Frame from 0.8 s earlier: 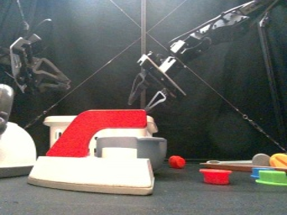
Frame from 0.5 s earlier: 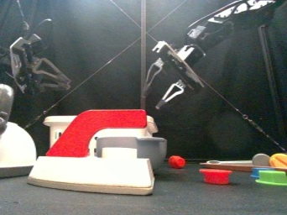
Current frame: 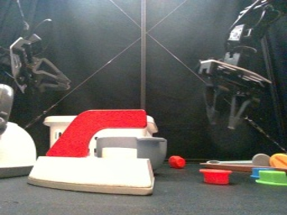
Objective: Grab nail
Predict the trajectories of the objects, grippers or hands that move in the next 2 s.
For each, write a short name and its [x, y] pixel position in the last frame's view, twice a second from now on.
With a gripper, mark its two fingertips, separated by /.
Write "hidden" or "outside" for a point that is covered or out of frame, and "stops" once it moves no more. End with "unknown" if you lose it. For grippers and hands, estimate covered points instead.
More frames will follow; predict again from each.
right gripper: [212, 124]/[231, 128] [241, 143]/[262, 144] [251, 153]/[272, 152] [248, 156]/[266, 155] [245, 160]/[260, 159]

